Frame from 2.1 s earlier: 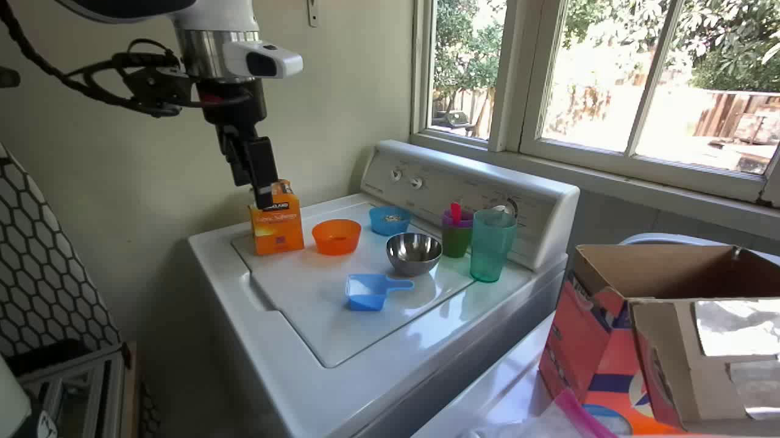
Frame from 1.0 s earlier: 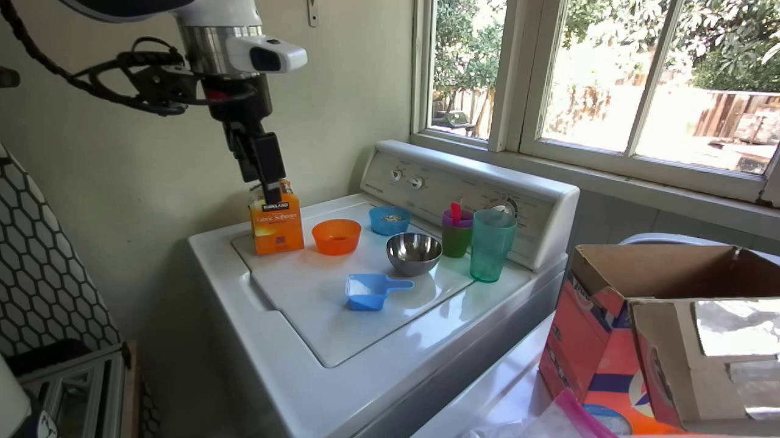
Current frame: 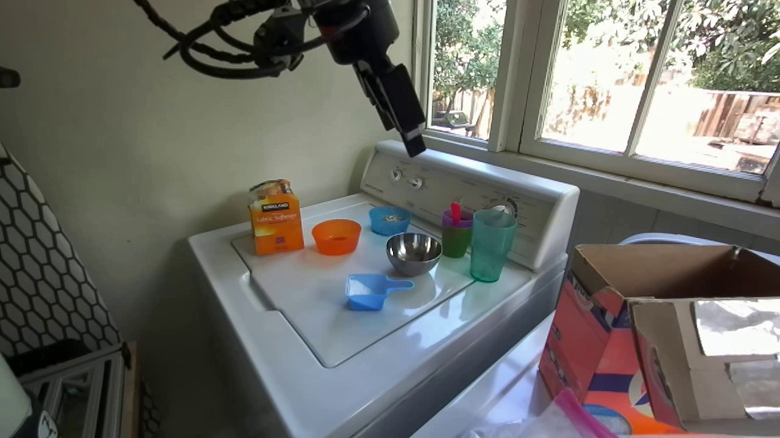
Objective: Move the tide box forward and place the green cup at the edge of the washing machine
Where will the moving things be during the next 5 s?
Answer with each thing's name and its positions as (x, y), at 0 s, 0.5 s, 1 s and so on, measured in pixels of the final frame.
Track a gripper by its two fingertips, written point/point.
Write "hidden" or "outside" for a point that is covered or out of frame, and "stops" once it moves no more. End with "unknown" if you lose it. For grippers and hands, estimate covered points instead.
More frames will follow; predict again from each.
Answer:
orange Tide box: (676, 353) (676, 353) (676, 353) (676, 353) (676, 353) (676, 353) (676, 353) (676, 353) (676, 353) (678, 354) (680, 330)
gripper: (418, 154)/(393, 130) (446, 139)/(423, 114) (606, 134)/(571, 101) (747, 150)/(690, 121) (754, 169)/(688, 139) outside/(696, 239) (776, 301)/(696, 247) (775, 332)/(698, 275) outside/(711, 310) (762, 362)/(728, 336) (736, 344)/(733, 342)

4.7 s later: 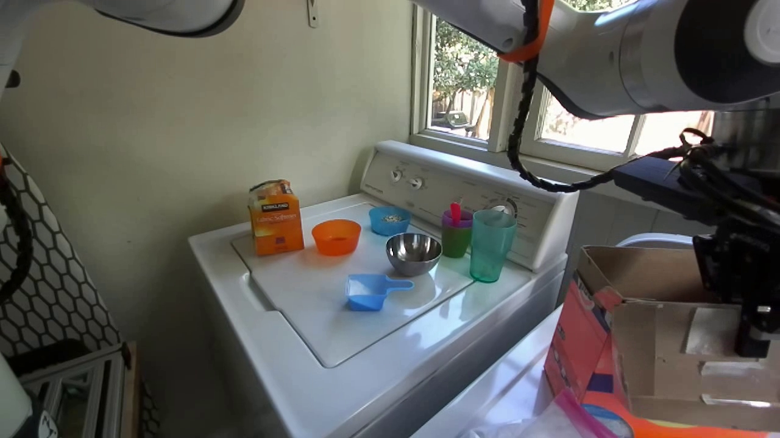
orange Tide box: (679, 355) (681, 317) (695, 282) (724, 286) (724, 293) (721, 325) (707, 311) (698, 311) (697, 323) stops
gripper: (754, 356)/(734, 341) (721, 330)/(719, 328) (720, 281)/(720, 279) outside outside outside (736, 300)/(736, 299) (723, 298)/(723, 297) (723, 309)/(724, 306) (730, 285)/(733, 262) outside

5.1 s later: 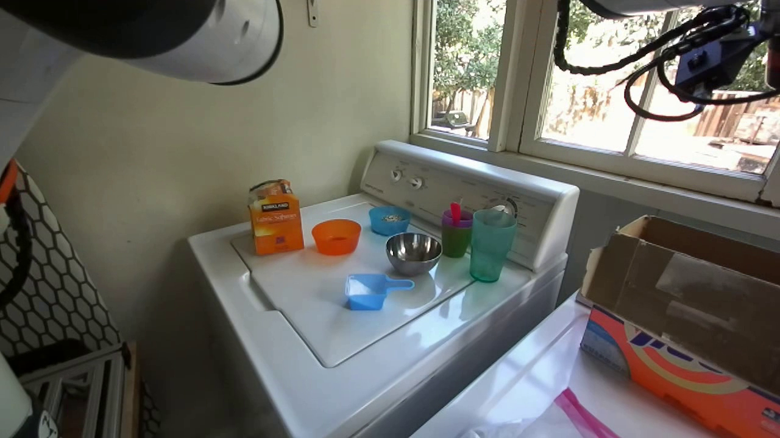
orange Tide box: (697, 325) (697, 325) (697, 325) (690, 319) (682, 302) (697, 322) stops
gripper: outside (762, 205)/(744, 160) (758, 206)/(738, 163) (626, 227)/(606, 193) (579, 227)/(549, 200) (617, 210)/(565, 193) (567, 225)/(518, 204) (566, 231)/(518, 209) (558, 240)/(512, 219) (535, 236)/(492, 220) (519, 234)/(476, 218)

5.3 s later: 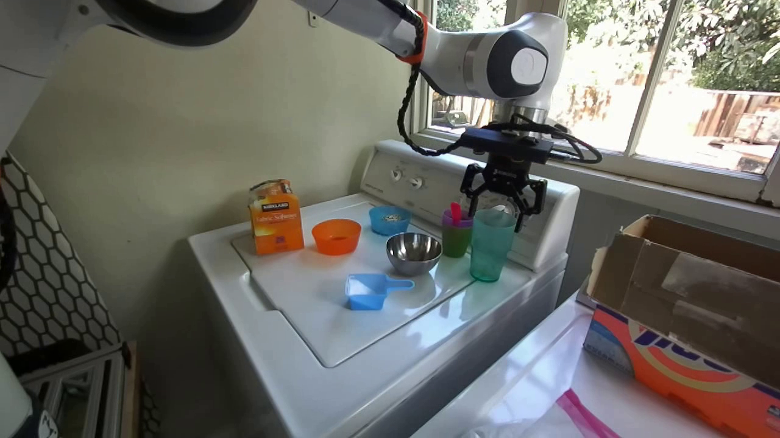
tall translucent green cup: (491, 245) (495, 243) (490, 245) (491, 245) (492, 246) (492, 246) (491, 246) (483, 242) (469, 222) (449, 186) (422, 159)
gripper: (516, 232)/(473, 218) (521, 228)/(479, 217) (510, 228)/(469, 215) (515, 217)/(475, 202) (525, 223)/(485, 208) (529, 243)/(495, 227) (516, 251)/(503, 245) (504, 241)/(502, 241) (489, 218)/(487, 218) (461, 176)/(460, 176) (413, 138)/(413, 138)

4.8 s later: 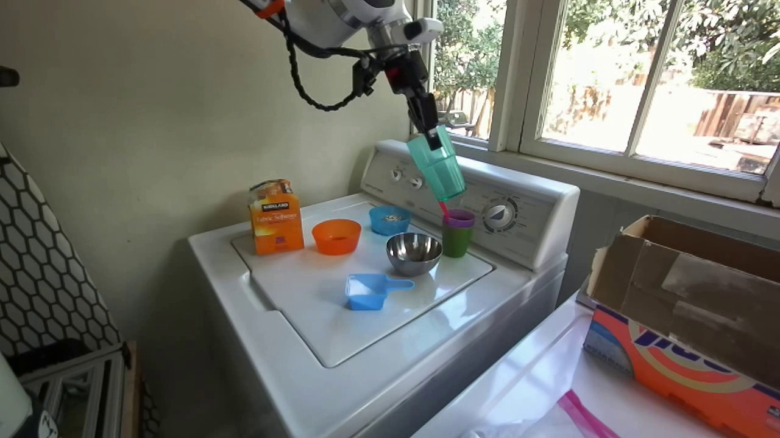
tall translucent green cup: (438, 164) (400, 151) (405, 162) (391, 171) (373, 178) (360, 184) (362, 188) (365, 191) (368, 191) (371, 180) (373, 179)
blue plastic bowl: (390, 220) (390, 220) (390, 220) (390, 220) (390, 220) (389, 219) (385, 214) (380, 208) (380, 206) (395, 214) (403, 219)
gripper: (438, 148)/(437, 148) (397, 134)/(397, 135) (416, 146)/(415, 146) (392, 176)/(390, 176) (370, 171)/(368, 170) (378, 172)/(376, 172) (377, 172)/(376, 172) (380, 178)/(378, 178) (384, 177)/(382, 177) (389, 166)/(387, 166) (389, 168)/(387, 168)

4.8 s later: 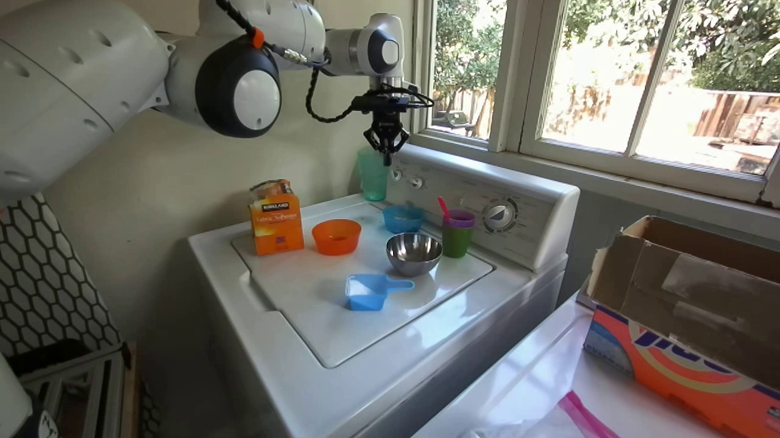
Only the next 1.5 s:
tall translucent green cup: (373, 174) (373, 186) (373, 195) (373, 195)
gripper: (389, 165)/(387, 165) (387, 179)/(385, 179) (390, 186)/(377, 185) (393, 165)/(365, 163)

